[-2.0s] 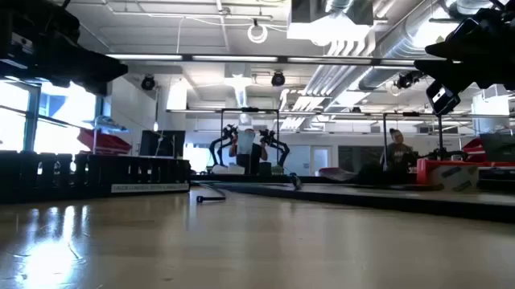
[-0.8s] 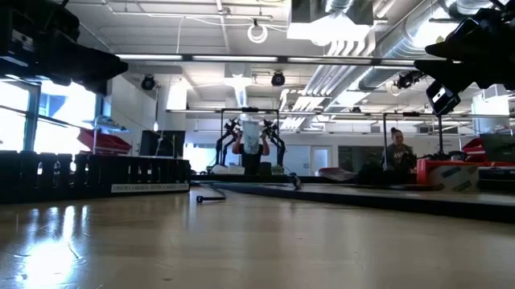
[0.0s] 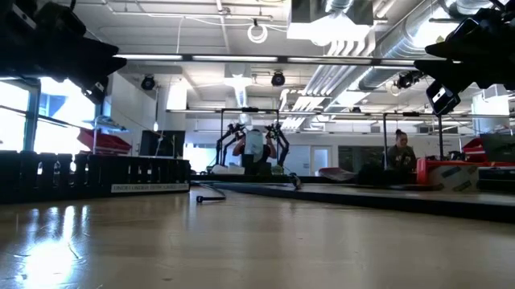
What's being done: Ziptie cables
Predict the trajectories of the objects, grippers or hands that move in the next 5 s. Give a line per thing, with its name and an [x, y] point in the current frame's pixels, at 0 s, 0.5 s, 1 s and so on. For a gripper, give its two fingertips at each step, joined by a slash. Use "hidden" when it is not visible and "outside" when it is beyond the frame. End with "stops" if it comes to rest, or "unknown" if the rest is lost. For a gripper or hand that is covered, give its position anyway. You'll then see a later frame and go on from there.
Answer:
black slotted cable duct: [89, 175] [89, 175] [89, 175] [89, 175] [94, 169] [124, 143] [168, 147] [204, 170] [211, 174] stops
robot's left gripper: [124, 59]/[117, 51] [135, 90]/[132, 86] [142, 138]/[141, 134] [134, 143]/[142, 142] [110, 188]/[117, 188] [200, 122]/[200, 122] [232, 134]/[232, 134] [259, 175]/[259, 176] [264, 128]/[266, 130] [272, 97]/[277, 92] [214, 89]/[219, 86]
robot's right gripper: [427, 52]/[418, 63] [427, 52]/[418, 63] [427, 52]/[418, 63] [427, 52]/[418, 63] [427, 52]/[418, 63] [427, 52]/[418, 63] [427, 52]/[418, 63] [427, 52]/[418, 63] [427, 52]/[418, 63] [420, 39]/[411, 49] [416, 40]/[408, 55]

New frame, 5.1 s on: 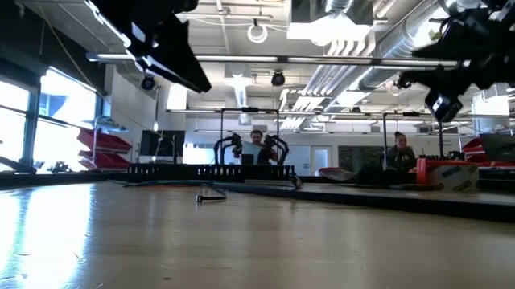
long dark duct cover strip: [378, 200] [378, 200] [380, 199] [422, 196] [472, 193] [483, 193] stops
multicolored wire bundle: [209, 184] [209, 184] [209, 184] [231, 185] [246, 185] [247, 185] [247, 185] [241, 179] [229, 163] [229, 128] [225, 77]
black zip tie: [215, 194] [215, 194] [215, 194] [219, 195] [223, 196] [223, 196] [223, 196] [223, 196] [223, 196] [227, 197] [230, 198]
robot's left gripper: [205, 90]/[209, 88] [147, 100]/[148, 99] [135, 81]/[135, 79] [135, 81]/[134, 79] [134, 81]/[134, 79] [131, 83]/[132, 80] [130, 91]/[131, 88] [196, 77]/[196, 73] [262, 81]/[261, 90] [263, 112]/[270, 127] [214, 86]/[214, 87]
robot's right gripper: [411, 58]/[403, 75] [322, 127]/[334, 138] [312, 209]/[339, 200] [456, 210]/[477, 206] outside [386, 89]/[380, 102] [350, 185]/[359, 184] [346, 182]/[347, 182] [298, 100]/[298, 100] [309, 61]/[309, 61] [377, 68]/[377, 68]

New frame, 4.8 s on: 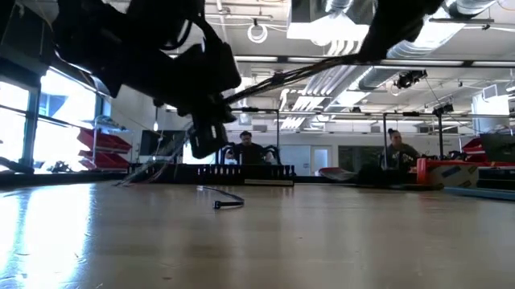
multicolored wire bundle: [235, 101] [211, 42] [216, 122] [225, 172] [235, 190] stops
black zip tie: [230, 198] [230, 198] [230, 198] [230, 198] [253, 198] [253, 198] [253, 198] [253, 198] [253, 198] [251, 184] [249, 160]
robot's left gripper: [234, 111]/[236, 117] [190, 30]/[190, 30] [138, 116]/[138, 116] [100, 171]/[100, 171] [52, 176]/[39, 183] [87, 123]/[80, 122] [91, 114]/[84, 109] [90, 120]/[83, 114] [92, 118]/[85, 113] [93, 115]/[86, 109] [106, 111]/[93, 106]
robot's right gripper: [361, 61]/[361, 61] [371, 96]/[371, 96] [371, 145]/[371, 145] [395, 183]/[395, 183] [422, 188]/[421, 185] [343, 73]/[335, 95] [280, 140]/[260, 147] [248, 196]/[241, 194] [244, 196]/[235, 193] [250, 224]/[250, 224] [227, 146]/[227, 146]

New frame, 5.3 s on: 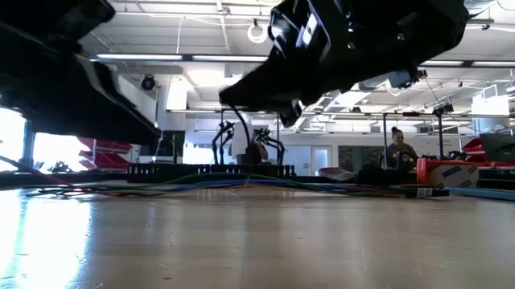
black zip tie: [247, 145] [245, 137] [245, 134] [247, 136] [246, 142] [240, 150] [240, 156] [242, 143] [242, 135] [239, 133] [239, 132]
robot's left gripper: [162, 133]/[158, 137] [240, 118]/[250, 115] [248, 108]/[250, 107] [253, 106]/[253, 106] [256, 107]/[256, 107] [265, 127]/[265, 126] [263, 137]/[263, 137] [267, 87]/[267, 87] [268, 78]/[268, 78] [266, 77]/[267, 75] [250, 83]/[250, 81]
robot's right gripper: [220, 98]/[220, 98] [216, 80]/[216, 80] [219, 76]/[219, 76] [231, 94]/[231, 94] [231, 78]/[233, 85] [241, 87]/[246, 107] [263, 84]/[252, 106] [261, 139]/[258, 144] [238, 111]/[237, 114] [234, 102]/[234, 102] [232, 100]/[232, 100]

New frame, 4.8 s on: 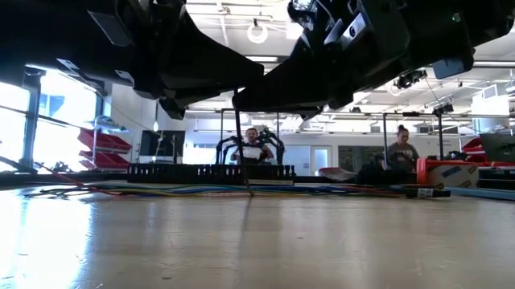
black zip tie: [239, 132] [238, 132] [237, 132] [236, 132] [235, 134] [233, 135] [235, 140] [236, 144] stops
robot's left gripper: [259, 81]/[260, 78] [242, 82]/[242, 82] [224, 82]/[224, 81] [234, 108]/[235, 105] [233, 105]/[232, 102] [236, 94]/[237, 90] [237, 97]/[238, 97] stops
robot's right gripper: [233, 101]/[233, 101] [231, 99]/[231, 99] [231, 99]/[231, 99] [231, 98]/[231, 98] [231, 98]/[231, 98] [231, 99]/[231, 99] [232, 100]/[232, 100] [239, 114]/[239, 114] [248, 96]/[249, 107] [260, 123]/[260, 130] [234, 130]/[238, 133]

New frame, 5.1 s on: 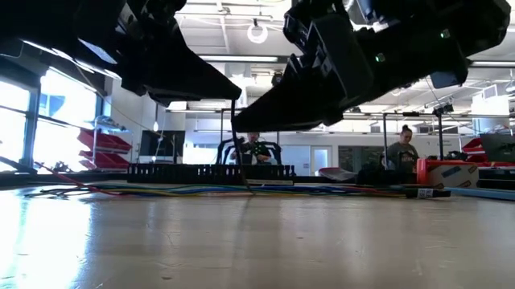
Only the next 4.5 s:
black zip tie: [236, 144] [236, 144] [221, 197] [222, 199] [220, 195] [226, 152] [240, 136] [242, 135] stops
robot's left gripper: [240, 93]/[240, 93] [241, 92]/[241, 92] [241, 92]/[241, 92] [195, 58]/[195, 58] [171, 89]/[171, 89] [201, 149]/[198, 152] [252, 117]/[258, 112] [259, 109]/[260, 109] [260, 110]/[260, 110] [258, 114]/[258, 114]
robot's right gripper: [232, 125]/[235, 128] [232, 124]/[233, 125] [231, 122]/[232, 125] [206, 157]/[204, 155] [177, 199]/[180, 195] [201, 100]/[201, 100] [215, 71]/[215, 71] [219, 74]/[219, 74] [264, 68]/[263, 76] [243, 69]/[245, 75]

